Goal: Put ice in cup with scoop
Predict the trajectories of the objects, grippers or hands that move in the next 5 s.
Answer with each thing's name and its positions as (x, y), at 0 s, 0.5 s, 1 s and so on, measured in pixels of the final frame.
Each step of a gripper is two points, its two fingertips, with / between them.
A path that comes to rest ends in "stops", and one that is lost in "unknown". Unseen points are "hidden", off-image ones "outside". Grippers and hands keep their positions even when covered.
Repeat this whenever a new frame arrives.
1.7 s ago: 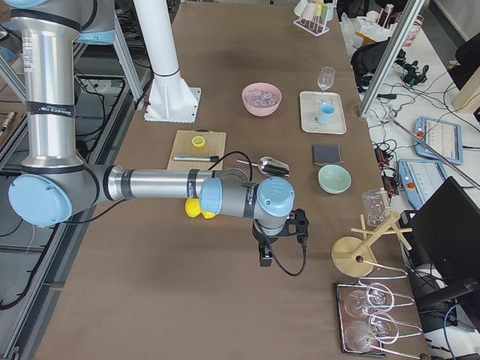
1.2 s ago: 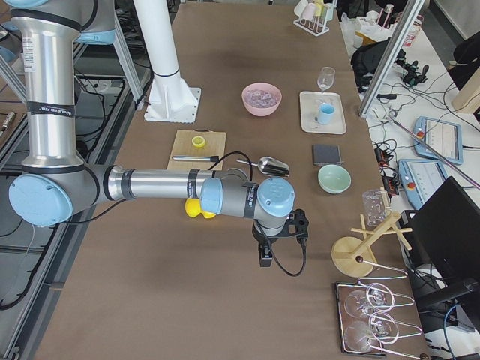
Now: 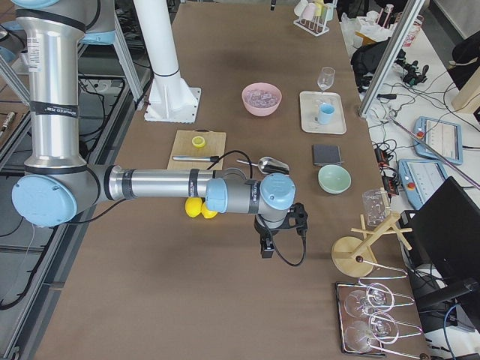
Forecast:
metal ice scoop: (270, 166) (270, 166) (270, 166) (270, 166) (270, 166) (270, 166) (270, 166) (271, 164) (271, 163) (275, 147) (278, 131)
robot's left gripper: (271, 5)/(271, 11) (274, 8)/(272, 14) (276, 22)/(271, 27) (274, 30)/(265, 34) (271, 46)/(260, 49) (265, 64)/(251, 67) (264, 75)/(251, 77) (271, 82)/(257, 84) (273, 90)/(258, 91) stops
robot's right gripper: (262, 223)/(264, 249) (263, 182)/(261, 203) (253, 157)/(248, 175) (245, 153)/(241, 170) (247, 156)/(244, 171) (246, 160)/(244, 173) (245, 163)/(244, 168) (244, 161)/(243, 166) (245, 161)/(244, 164) (251, 147)/(253, 151) (255, 142)/(258, 145)

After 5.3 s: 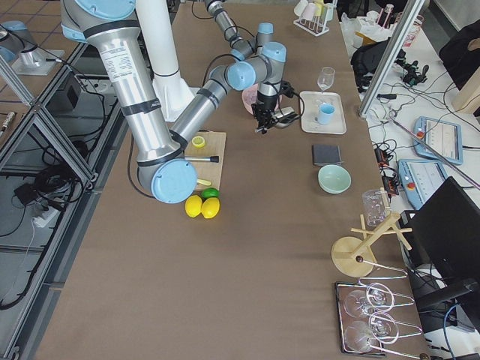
metal ice scoop: (281, 119) (281, 110) (275, 113) (271, 108) (269, 102) (265, 99) (262, 101) stops
robot's right gripper: (259, 133)/(262, 135) (261, 119)/(265, 121) (258, 125)/(262, 127) (258, 123)/(263, 125) (262, 111)/(267, 112) (260, 104)/(265, 105) (257, 107)/(262, 108) (257, 107)/(261, 107) (254, 107)/(259, 108) stops

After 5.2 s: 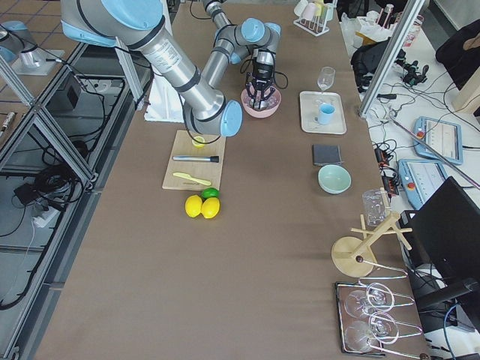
metal ice scoop: (259, 103) (261, 102) (264, 101) (266, 100) (269, 100) (271, 99) (270, 100) (269, 100) (267, 99) (266, 98) (270, 93)
pink bowl of ice: (261, 101) (261, 101) (262, 101) (265, 101) (270, 101) stops
robot's left gripper: (269, 96)/(253, 96) (269, 96)/(253, 96) (269, 96)/(253, 96) (269, 96)/(253, 96) (268, 96)/(253, 96) (268, 96)/(253, 96) (274, 92)/(259, 93) (278, 91)/(263, 92) (276, 94)/(261, 97) (275, 96)/(261, 98) (274, 98)/(259, 100)

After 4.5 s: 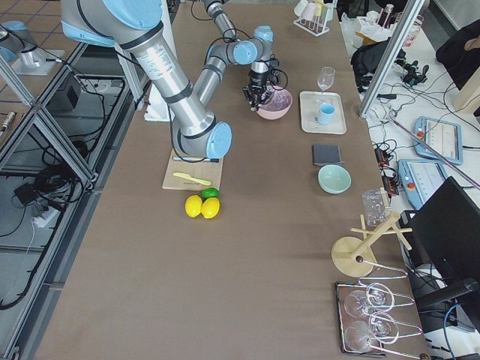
metal ice scoop: (266, 98) (270, 92) (286, 89) (300, 89) (312, 91) (316, 97) (316, 105) (314, 105) (311, 105) stops
robot's left gripper: (275, 96)/(260, 99) (273, 98)/(258, 100) (273, 97)/(258, 99) (278, 87)/(263, 89) (283, 69)/(270, 72) (290, 55)/(280, 61) (293, 44)/(284, 52) (288, 34)/(281, 42) (283, 25)/(280, 33) (277, 16)/(277, 23) (274, 6)/(276, 14)
robot's right gripper: (252, 108)/(256, 109) (254, 107)/(258, 108) (271, 106)/(275, 108) (282, 105)/(285, 107) (289, 106)/(292, 108) (292, 104)/(294, 107) (294, 105)/(296, 108) (297, 104)/(300, 106) (293, 103)/(296, 106) (291, 104)/(294, 106) (293, 100)/(296, 103)

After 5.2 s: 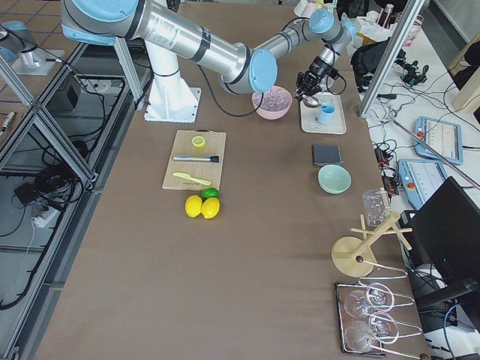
metal ice scoop: (311, 101) (309, 106) (308, 111) (302, 120) (286, 137) (271, 154) (263, 157) (263, 159) stops
robot's left gripper: outside/(278, 6) outside outside stops
robot's right gripper: (294, 99)/(297, 101) (296, 97)/(299, 99) (293, 102)/(296, 105) (273, 122)/(275, 125) (255, 142)/(254, 145) (244, 152)/(244, 156) (236, 154)/(235, 157) (236, 157)/(236, 161) (246, 149)/(244, 162) (271, 150)/(269, 168) (283, 179)/(287, 201)

